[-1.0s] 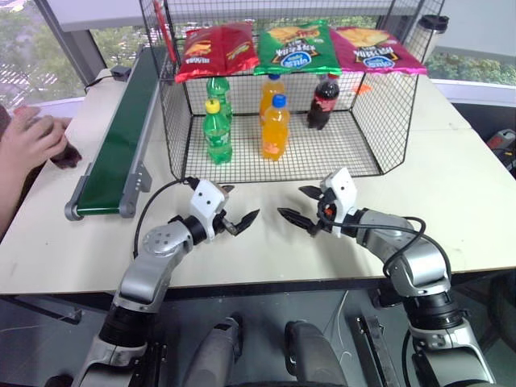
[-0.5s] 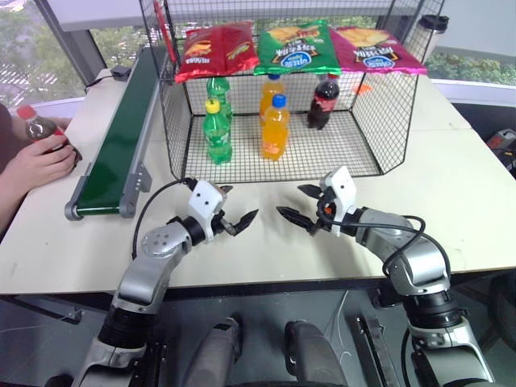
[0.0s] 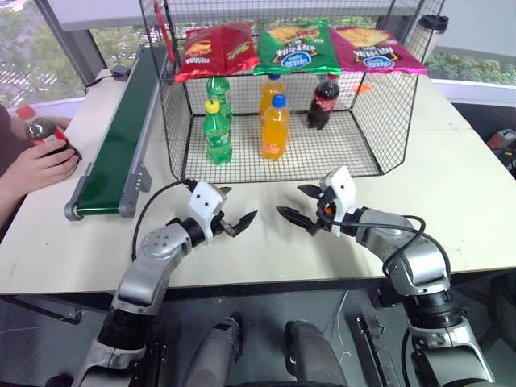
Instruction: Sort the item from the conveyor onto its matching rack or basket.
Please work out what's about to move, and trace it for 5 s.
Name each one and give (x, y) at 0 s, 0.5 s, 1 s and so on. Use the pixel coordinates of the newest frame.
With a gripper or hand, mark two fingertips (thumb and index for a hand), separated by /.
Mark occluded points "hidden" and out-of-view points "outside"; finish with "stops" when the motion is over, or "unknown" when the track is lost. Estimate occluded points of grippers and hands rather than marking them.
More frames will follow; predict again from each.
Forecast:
cola bottle with red cap: (51, 139) (59, 117) (121, 54) (119, 72) (117, 90) (103, 120) (89, 152) (137, 166) (224, 169) (256, 174) (270, 180)
left gripper: (232, 188)/(257, 210) (227, 185)/(252, 207) (193, 174)/(224, 189) (137, 175)/(173, 181) (81, 177)/(122, 172) (82, 174)/(121, 170) (83, 171)/(122, 167) (134, 173)/(168, 176) (217, 175)/(246, 189) (247, 179)/(275, 196) (260, 185)/(288, 202)
right gripper: (298, 187)/(276, 207) (294, 184)/(273, 206) (279, 173)/(260, 202) (267, 174)/(251, 206) (256, 174)/(242, 210) (258, 172)/(243, 207) (260, 171)/(244, 205) (265, 159)/(247, 191) (273, 138)/(251, 169) (275, 138)/(254, 162) (274, 145)/(258, 160)
hand on the left: (42, 119)/(70, 123) (40, 119)/(70, 123) outside outside (62, 131)/(73, 118) (62, 129)/(73, 115) (63, 128)/(73, 115) (61, 128)/(73, 114) (59, 130)/(72, 113) stops
hand on the right: (39, 143)/(65, 142) (49, 118)/(76, 115) (110, 48)/(136, 46) outside outside outside outside outside outside outside outside

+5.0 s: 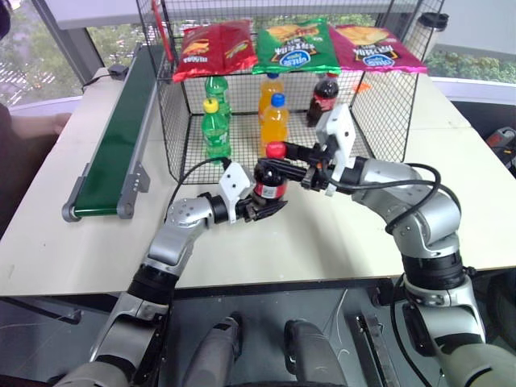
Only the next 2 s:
cola bottle with red cap: (270, 180) (271, 181) (307, 140) (339, 134) (335, 130)
left gripper: (260, 185)/(288, 202) (258, 182)/(293, 206) (257, 189)/(279, 215) (251, 181)/(278, 202) (250, 181)/(278, 202)
right gripper: (274, 145)/(258, 160) (275, 146)/(260, 161) (317, 107)/(302, 117) (347, 104)/(333, 110) (347, 98)/(326, 108)

